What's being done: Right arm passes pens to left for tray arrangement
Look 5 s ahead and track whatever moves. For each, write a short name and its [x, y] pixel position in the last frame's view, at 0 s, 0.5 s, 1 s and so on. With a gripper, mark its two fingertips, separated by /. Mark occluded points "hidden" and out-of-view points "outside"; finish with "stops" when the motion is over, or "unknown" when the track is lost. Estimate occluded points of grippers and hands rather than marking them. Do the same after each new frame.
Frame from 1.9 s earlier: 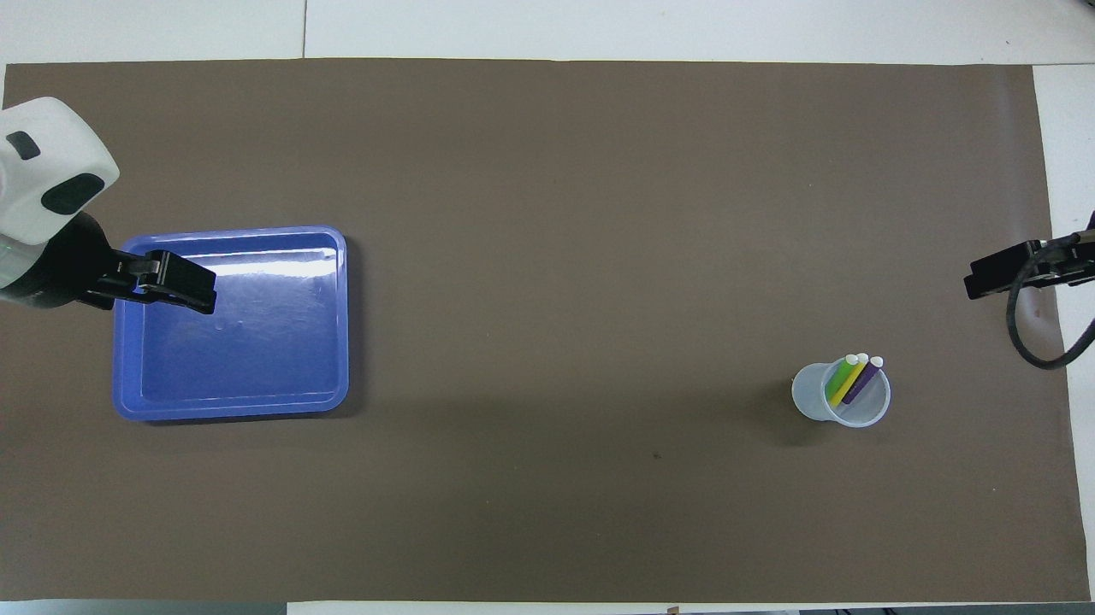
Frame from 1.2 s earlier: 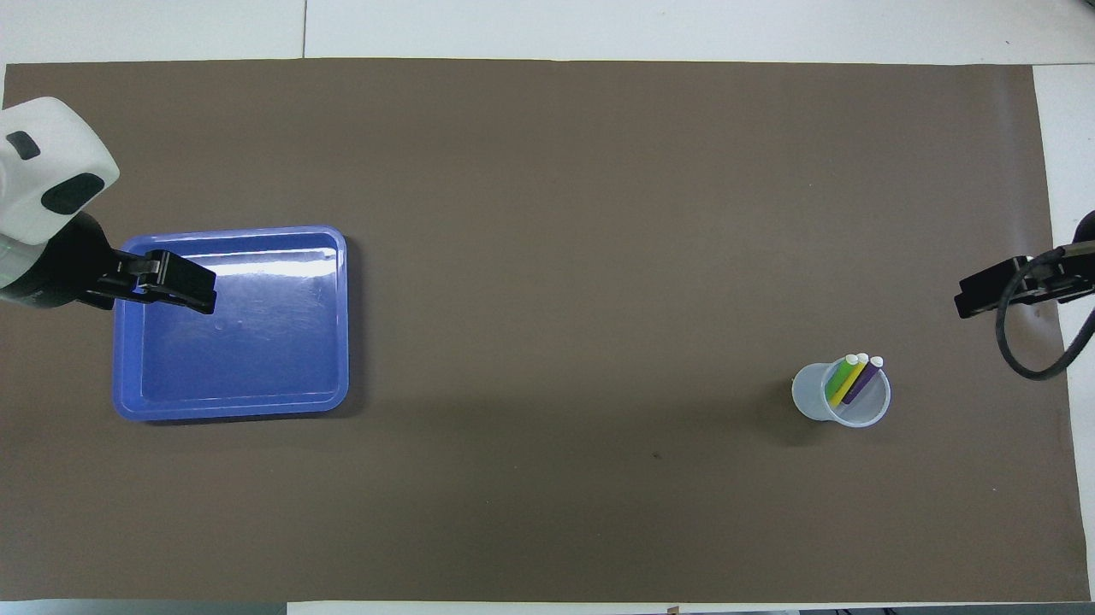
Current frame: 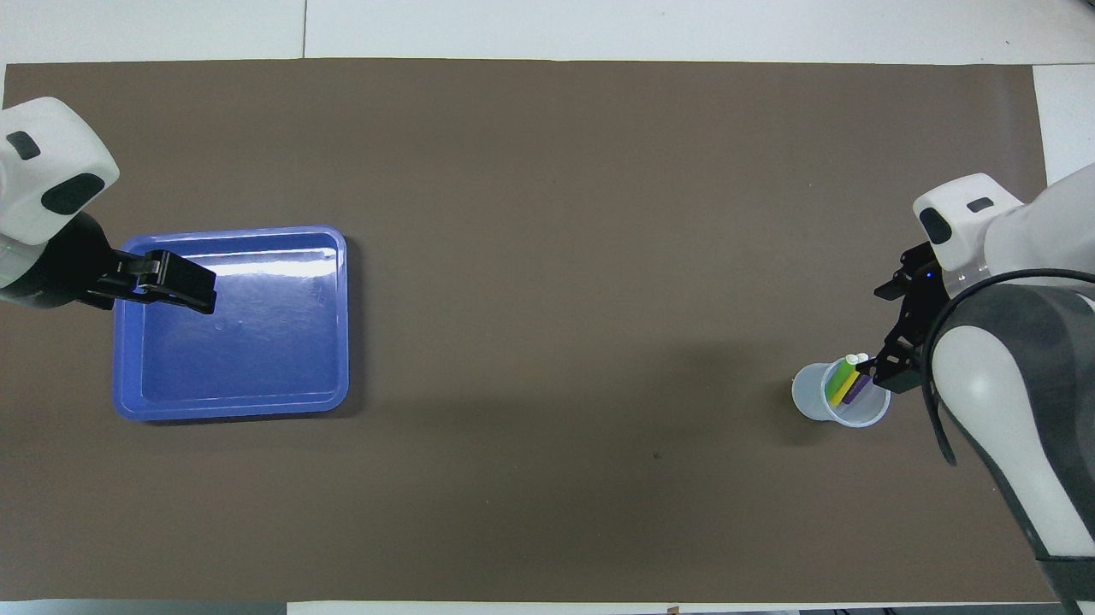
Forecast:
green pen: [838, 379] [838, 379] [838, 379] [838, 379] [838, 379] [838, 381] [849, 371] [827, 368] [750, 371] [620, 369] [545, 366]
robot's left gripper: [204, 301]/[110, 298] [204, 301]/[110, 298] [204, 301]/[110, 298] [204, 301]/[110, 298] [204, 301]/[110, 298] [207, 306]/[113, 303] [221, 321]/[128, 316] [261, 331]/[174, 336] [316, 296]/[252, 351] [374, 257]/[355, 351] [417, 267]/[413, 357]
robot's right gripper: [857, 299]/[859, 370] [843, 326]/[858, 385] [846, 344]/[856, 388] [845, 347]/[853, 384] [844, 352]/[851, 383] [848, 359]/[851, 374] [863, 354]/[866, 368] [889, 349]/[886, 364] [750, 357]/[738, 367] [629, 364]/[613, 366] [561, 371]/[545, 369]

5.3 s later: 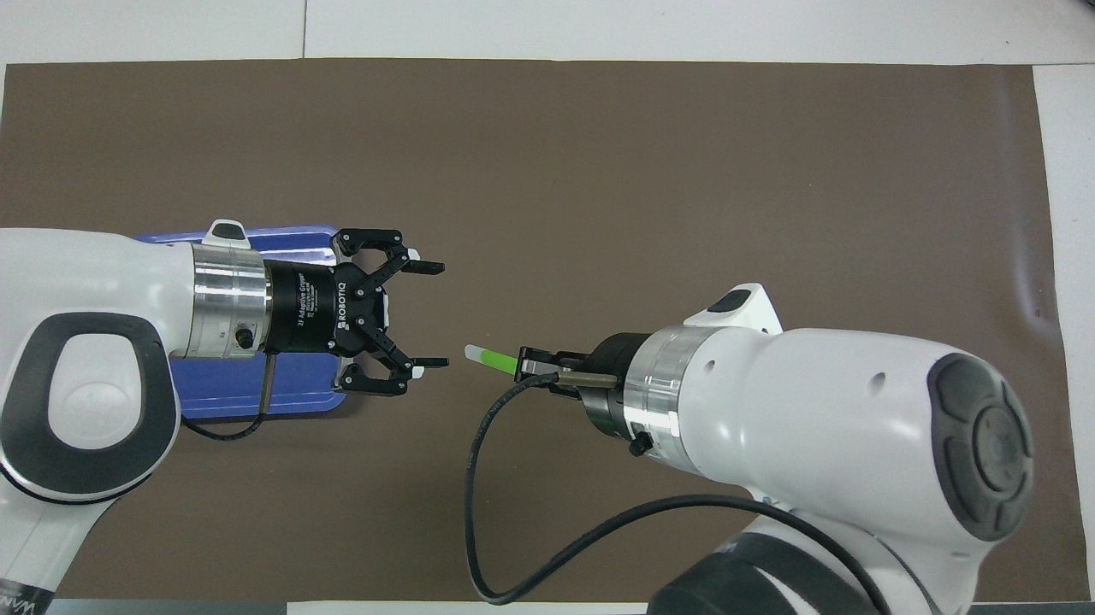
green pen: [515, 366] [507, 366] [508, 367] [508, 367] [508, 367] [502, 369] [495, 366] [447, 355] [368, 342] [304, 338] [289, 324]
robot's left gripper: [436, 268]/[440, 355] [488, 296]/[484, 384] [501, 312]/[496, 387] [511, 335]/[505, 395] [512, 349]/[507, 389] [509, 361]/[507, 377] [502, 352]/[500, 368] [474, 336]/[471, 351] [375, 334]/[367, 343] [304, 338]/[293, 342] [297, 328]/[287, 330]
robot's right gripper: [543, 370]/[526, 367] [532, 370]/[516, 367] [533, 372]/[517, 369] [533, 372]/[517, 369] [533, 372]/[517, 369] [532, 371]/[516, 368] [563, 391]/[508, 381] [716, 380]/[646, 404] [822, 332]/[791, 404] [851, 295]/[860, 364] [841, 314]/[850, 362]

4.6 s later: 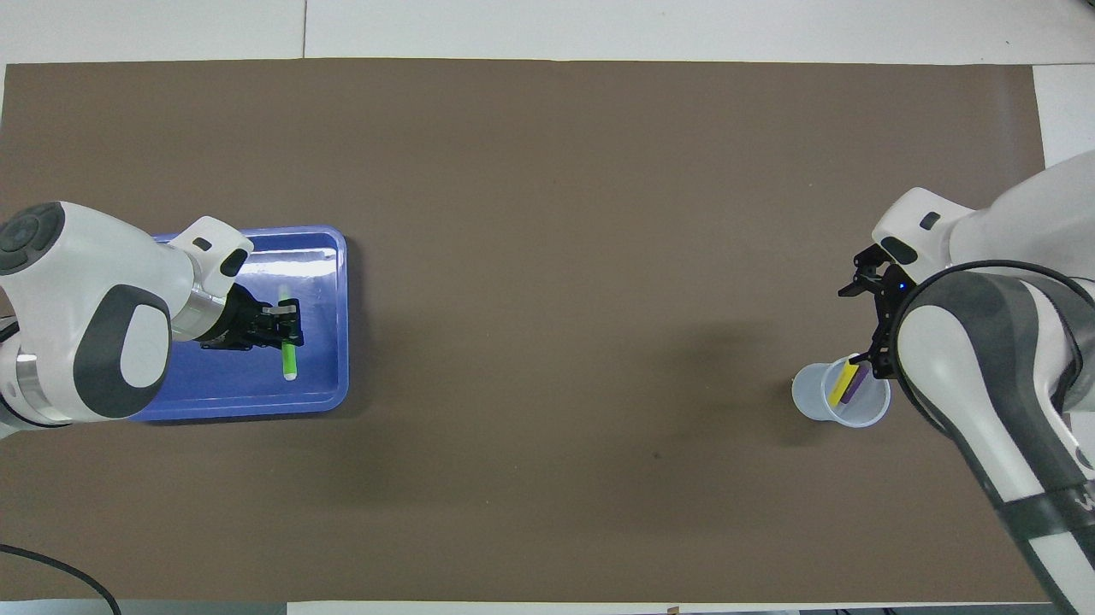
yellow pen: [843, 383] [843, 383] [843, 383] [843, 383] [843, 383] [844, 383] [848, 381] [851, 386] [779, 371] [663, 342] [580, 335]
robot's left gripper: [299, 337]/[288, 340] [298, 327]/[288, 329] [301, 325]/[290, 327] [295, 326]/[285, 327] [293, 330]/[281, 332] [310, 326]/[258, 338] [310, 325]/[257, 337] [308, 319]/[252, 332] [303, 302]/[243, 327] [363, 261]/[322, 327] [401, 245]/[394, 328]
robot's right gripper: [846, 294]/[857, 358] [843, 317]/[851, 364] [853, 334]/[859, 373] [851, 339]/[857, 378] [850, 345]/[856, 379] [850, 350]/[854, 375] [854, 357]/[856, 370] [869, 358]/[868, 371] [826, 358]/[817, 368] [699, 326]/[686, 329] [608, 327]/[595, 325]

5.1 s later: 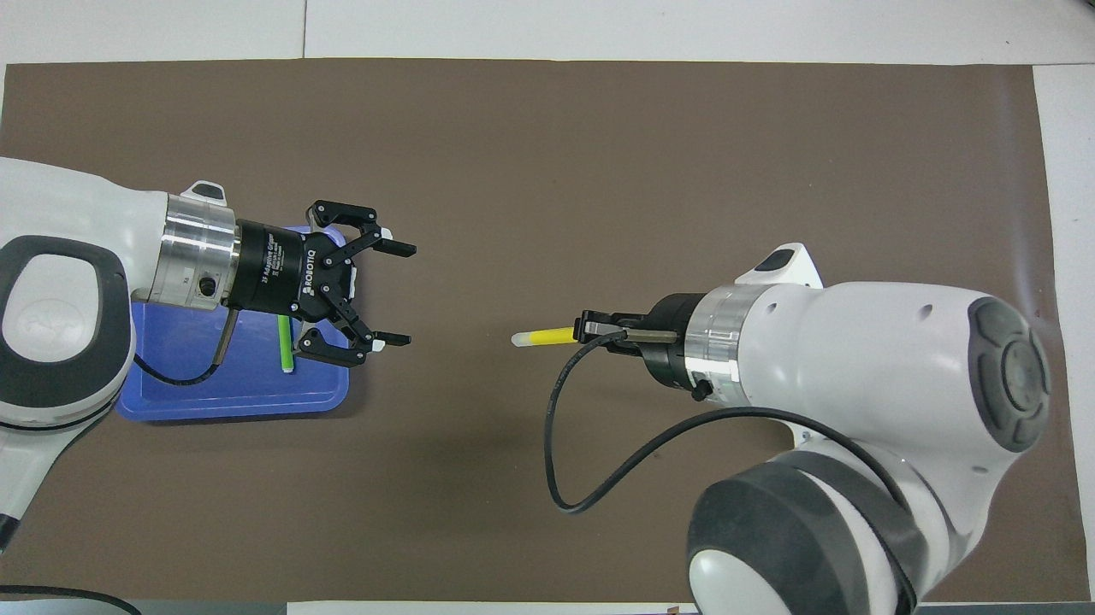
yellow pen: [565, 335] [539, 357] [510, 364] [508, 364] [508, 364] [507, 363] [506, 362] [497, 355] [457, 333] [433, 325] [266, 332]
robot's left gripper: [409, 251]/[404, 333] [454, 264]/[451, 347] [503, 292]/[499, 368] [509, 304]/[504, 374] [512, 323]/[503, 387] [514, 339]/[509, 373] [513, 352]/[510, 369] [505, 346]/[502, 362] [479, 323]/[477, 340] [409, 316]/[403, 330] [271, 331]/[261, 339]
robot's right gripper: [591, 332]/[578, 330] [567, 353]/[554, 351] [531, 367]/[517, 364] [532, 367]/[518, 364] [532, 367]/[518, 365] [532, 367]/[518, 364] [534, 364]/[520, 361] [565, 374]/[521, 365] [714, 356]/[640, 351] [868, 320]/[798, 339] [866, 337]/[815, 358]

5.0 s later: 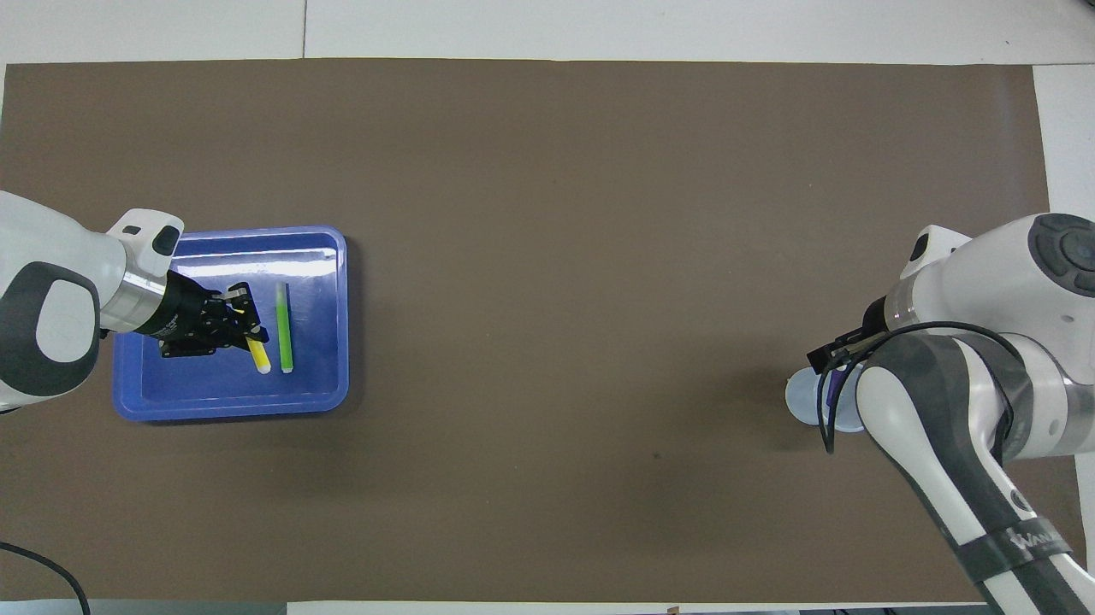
purple pen: [835, 388] [835, 388] [835, 388] [850, 376] [837, 346] [709, 320] [565, 298] [488, 309] [472, 327] stops
robot's left gripper: [265, 333]/[255, 340] [251, 340]/[240, 343] [243, 340]/[232, 342] [248, 337]/[220, 342] [256, 331]/[197, 342] [250, 305]/[189, 329] [329, 267]/[286, 339] [387, 233]/[380, 318] [452, 268]/[457, 353] [459, 306]/[467, 388] [442, 288]/[457, 363]
robot's right gripper: [865, 341]/[817, 360] [852, 353]/[817, 368] [847, 357]/[822, 367] [843, 361]/[832, 365] [891, 306]/[878, 311] [710, 291]/[697, 291] [600, 280]/[590, 273] [515, 310]/[506, 301] [507, 321]/[499, 313] stops

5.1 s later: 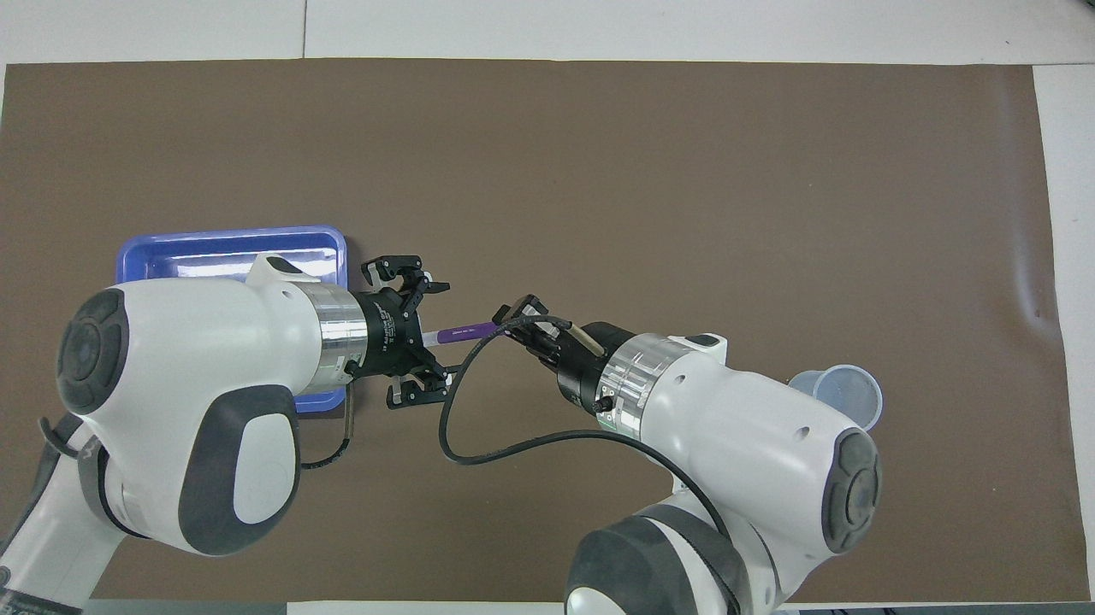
purple pen: [474, 331] [474, 331] [475, 328] [472, 325] [447, 320] [352, 333] [257, 346] [191, 351] [187, 338] stops
robot's left gripper: [442, 287]/[457, 362] [452, 303]/[461, 345] [461, 321]/[463, 336] [457, 316]/[459, 331] [437, 300]/[440, 315] [333, 308]/[329, 322] [211, 342]/[200, 348] [203, 338]/[191, 340] [199, 319]/[187, 321] [192, 320]/[171, 322] [206, 316]/[146, 323]
robot's right gripper: [510, 324]/[502, 316] [510, 324]/[502, 316] [514, 320]/[506, 312] [518, 327]/[501, 310] [579, 343]/[528, 297] [764, 319]/[695, 302] [901, 304]/[817, 300] [971, 288]/[882, 285] [1049, 275]/[956, 277] [1079, 285]/[987, 284] [1076, 281]/[983, 281]

